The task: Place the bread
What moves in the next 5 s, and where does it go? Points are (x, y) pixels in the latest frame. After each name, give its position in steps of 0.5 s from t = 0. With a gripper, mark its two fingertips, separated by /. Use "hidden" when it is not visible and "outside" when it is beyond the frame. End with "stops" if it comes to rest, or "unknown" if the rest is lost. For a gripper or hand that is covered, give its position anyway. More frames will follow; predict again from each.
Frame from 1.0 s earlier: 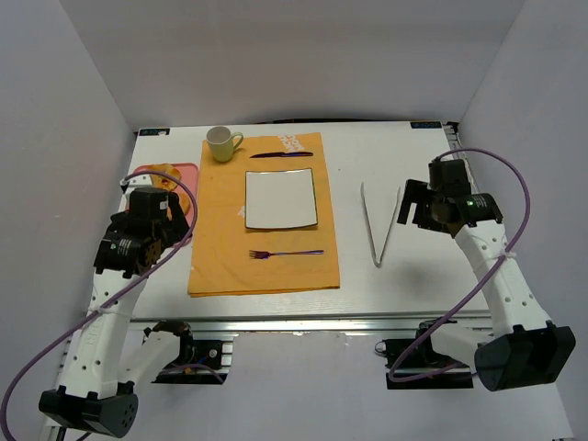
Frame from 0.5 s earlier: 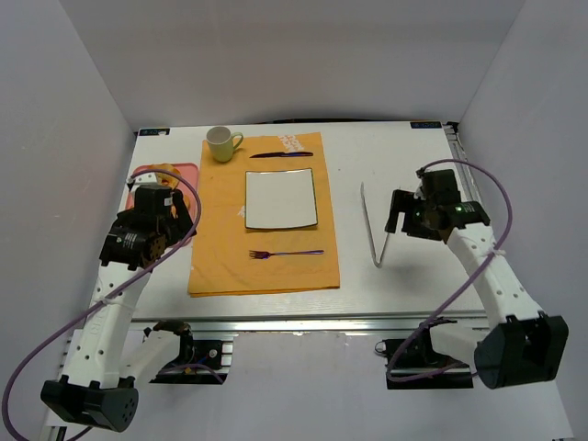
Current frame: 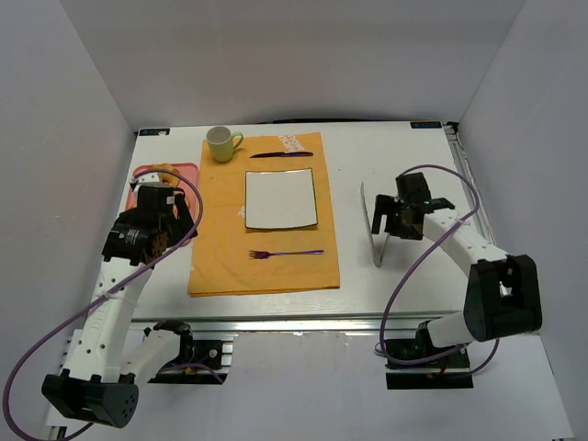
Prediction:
metal tongs: (379, 223) (374, 222) (374, 200) (232, 193) (200, 210) (196, 203) (204, 201) (202, 203) (199, 205) (201, 210) (204, 204)
robot's left gripper: (151, 241)/(185, 229) (150, 242)/(184, 232) (137, 216)/(173, 204) (107, 181)/(146, 161) (91, 199)/(131, 177) (97, 207)/(137, 187) (99, 209)/(140, 190) stops
robot's right gripper: (374, 231)/(401, 236) (366, 238)/(392, 242) (372, 214)/(378, 214) (234, 203)/(238, 201) (202, 218)/(210, 216) (200, 212)/(210, 211) (207, 211)/(218, 210) (205, 212)/(216, 211) (202, 215)/(214, 214) (206, 221)/(216, 220) (207, 220)/(210, 219)

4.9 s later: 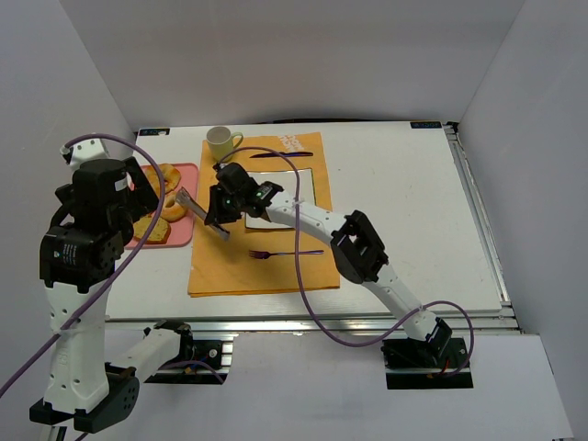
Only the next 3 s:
metal tongs: (202, 213) (209, 171) (305, 183) (310, 203) (317, 191) (377, 200) (388, 240)
round golden bagel: (173, 207) (171, 156) (276, 172) (281, 202) stops
robot's left gripper: (102, 210)/(143, 192) (97, 203)/(138, 184) (116, 198)/(155, 181) (122, 198)/(159, 181) (123, 199)/(159, 182) (136, 201)/(171, 185) (153, 201)/(186, 187)
robot's right gripper: (208, 222)/(210, 222) (216, 182)/(220, 183) (310, 192)/(314, 193) (311, 212)/(321, 215) (317, 201)/(330, 204) (385, 201)/(399, 207) (375, 254)/(398, 261)

